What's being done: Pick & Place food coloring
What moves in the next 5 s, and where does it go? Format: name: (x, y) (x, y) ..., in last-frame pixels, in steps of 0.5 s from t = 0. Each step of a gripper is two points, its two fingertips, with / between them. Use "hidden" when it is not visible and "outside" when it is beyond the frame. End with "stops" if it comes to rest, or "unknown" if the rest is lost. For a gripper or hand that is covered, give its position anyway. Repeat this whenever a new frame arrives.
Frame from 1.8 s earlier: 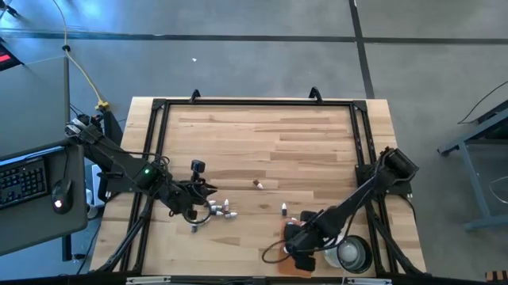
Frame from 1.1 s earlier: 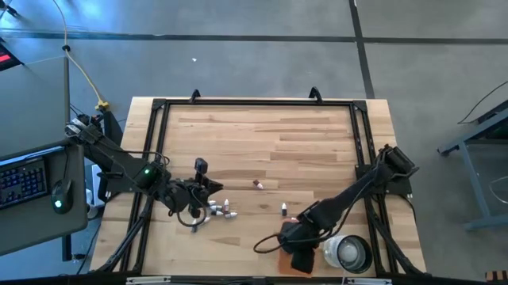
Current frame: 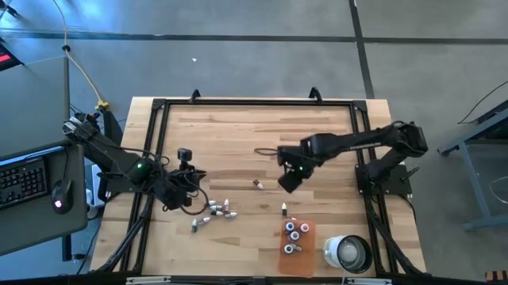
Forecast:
robot's left gripper: (206, 172)/(206, 174) (203, 164)/(203, 166) (202, 163)/(202, 165) (200, 158)/(200, 160) (199, 155)/(199, 157) (199, 156)/(200, 158) (206, 164)/(206, 166) (208, 170)/(208, 172) (209, 171)/(209, 174) (212, 176)/(212, 178) (212, 178)/(212, 180)
robot's right gripper: (293, 185)/(296, 181) (284, 200)/(288, 197) (284, 207)/(288, 205) (282, 210)/(286, 209) (283, 212)/(287, 210) (281, 211)/(283, 210) (264, 189)/(264, 189) (264, 186)/(264, 186) (279, 199)/(277, 192) (279, 208)/(272, 200) (279, 212)/(270, 206)

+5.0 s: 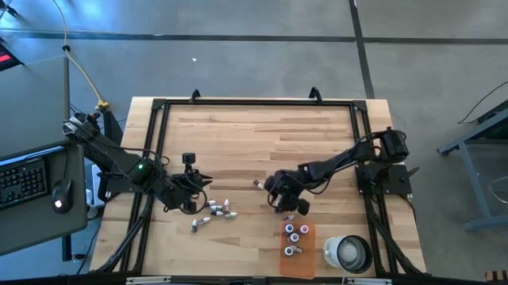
small black food coloring bottle: (278, 207) (278, 208) (271, 196) (266, 190) (298, 249) (298, 247) (291, 260) stops
small dark food coloring bottle: (296, 249) (296, 249) (296, 249) (296, 249) (296, 249) (296, 249) hidden hidden (303, 238) stops
robot's left gripper: (212, 178)/(212, 180) (212, 178)/(212, 180) (212, 178)/(212, 180) (213, 178)/(213, 180) (216, 181)/(216, 184) (219, 186)/(219, 188) (220, 186)/(220, 188) (221, 176)/(222, 178) (229, 167)/(228, 172) (247, 176)/(244, 184) (258, 183)/(255, 190)
robot's right gripper: (279, 212)/(270, 206) (277, 213)/(271, 207) (276, 209)/(274, 207) (264, 194)/(263, 190) (298, 252)/(295, 249) (299, 248)/(295, 244) (299, 249)/(293, 244) (286, 228)/(283, 224) (280, 182)/(279, 177) (277, 159)/(278, 155) (280, 165)/(280, 160)

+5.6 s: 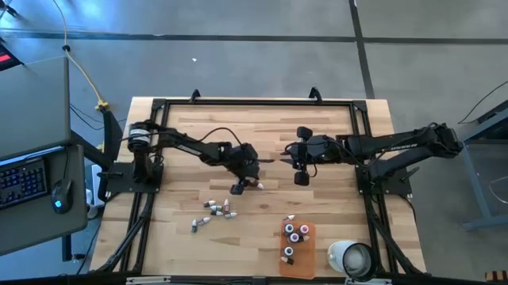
small brown food coloring bottle: (258, 184) (260, 185) (263, 186) (277, 211) (295, 248) (303, 245) (302, 250) (301, 254) stops
robot's left gripper: (258, 181)/(256, 187) (259, 181)/(258, 185) (263, 187)/(262, 190) (277, 212)/(275, 217) (296, 243)/(294, 249) (303, 242)/(301, 247) (304, 238)/(302, 245) (280, 215)/(277, 223) (231, 184)/(231, 193) (206, 188)/(207, 195) (217, 194)/(219, 202)
robot's right gripper: (280, 160)/(280, 155) (280, 160)/(280, 155) (281, 155)/(281, 150) (283, 167)/(283, 162) (297, 171)/(297, 167) (297, 164)/(297, 160) (297, 164)/(297, 160) (297, 166)/(297, 161) (301, 182)/(299, 178) (291, 179)/(290, 174) (299, 191)/(297, 187)

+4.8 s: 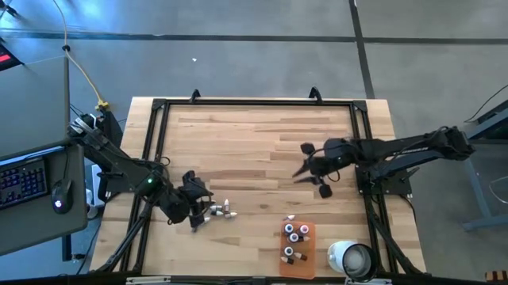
small purple food coloring bottle: (289, 218) (288, 219) (287, 219) (286, 220) (281, 219) (278, 218) (278, 217) (278, 217) (275, 215) (270, 215) (269, 215)
robot's left gripper: (214, 195)/(215, 202) (219, 194)/(221, 202) (222, 195)/(224, 202) (222, 196)/(224, 204) (222, 196)/(224, 204) (222, 198)/(223, 205) stops
robot's right gripper: (293, 182)/(291, 177) (300, 201)/(296, 194) (302, 222)/(294, 216) (296, 226)/(288, 220) (286, 217)/(279, 211) (281, 206)/(276, 200) (284, 214)/(278, 207) (287, 219)/(278, 211) (280, 217)/(273, 209) (275, 217)/(269, 209) (271, 220)/(263, 213)

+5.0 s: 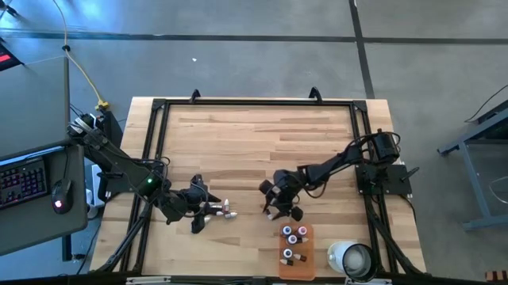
small purple food coloring bottle: (269, 215) (271, 214) (268, 211) (265, 209) (276, 219) (306, 248) (292, 269) stops
small dark food coloring bottle: (302, 240) (302, 240) (302, 240) (302, 240) (302, 240) (302, 240) (298, 230) stops
tall pink-topped bottle: (302, 230) (302, 230) (302, 230) (302, 230) (303, 233) (305, 239) (305, 249) stops
robot's left gripper: (221, 202)/(222, 209) (221, 202)/(222, 210) (221, 202)/(222, 210) (221, 202)/(222, 210) (221, 202)/(222, 210) (221, 201)/(222, 209) (222, 201)/(222, 209) (222, 202)/(222, 209) (226, 200)/(227, 208) (234, 204)/(236, 211) (242, 203)/(243, 210)
robot's right gripper: (271, 220)/(263, 213) (274, 219)/(266, 213) (271, 215)/(264, 209) (267, 211)/(264, 209) (276, 214)/(273, 211) (309, 238)/(305, 235) (301, 230)/(297, 226) (292, 215)/(288, 210) (283, 189)/(281, 184) (293, 208)/(290, 203) (304, 229)/(300, 226)

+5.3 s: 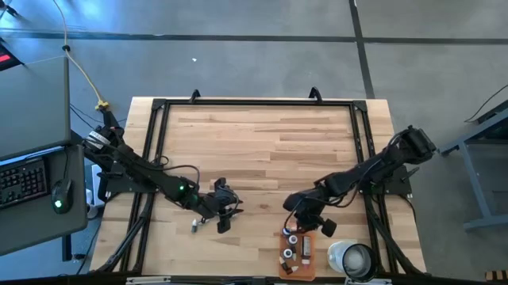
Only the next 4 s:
orange plastic tray: (296, 252) (303, 231) (295, 217) (285, 211) (283, 209) (285, 206) (288, 202) (290, 198) (291, 197)
small black food coloring bottle: (283, 264) (298, 246) (296, 231) (291, 225) (294, 224) hidden hidden hidden hidden
small brown food coloring bottle: (294, 254) (305, 235) (300, 220) (290, 213) (288, 211) hidden hidden hidden hidden
small purple food coloring bottle: (292, 270) (309, 244) (305, 229) (297, 223) (297, 217) hidden hidden hidden hidden
small dark food coloring bottle: (298, 230) hidden hidden (269, 200) (266, 198) (268, 197) (271, 196) stops
tall blue-topped bottle: (287, 230) (286, 216) (276, 208) (265, 206) (262, 206) (267, 205) (273, 205) (278, 204) (279, 203)
tall pink-topped bottle: (306, 249) (308, 227) (300, 213) (289, 206) (283, 202) (283, 198) (285, 194) (287, 190) (288, 189)
tall purple-topped bottle: (292, 239) (294, 222) (285, 211) (275, 208) (273, 207) (277, 205) (282, 203) (287, 201) (288, 200)
tall dark-topped bottle: (287, 253) (297, 234) (293, 222) (284, 218) (282, 216) (286, 212) (293, 208) (298, 204) (299, 203)
robot's right gripper: (302, 233)/(298, 230) (290, 215)/(289, 214) (277, 202)/(277, 202) (264, 187)/(264, 187) (285, 185)/(283, 181) (297, 210)/(293, 201) (300, 215)/(298, 207) (306, 200)/(304, 192) (303, 193)/(301, 185)

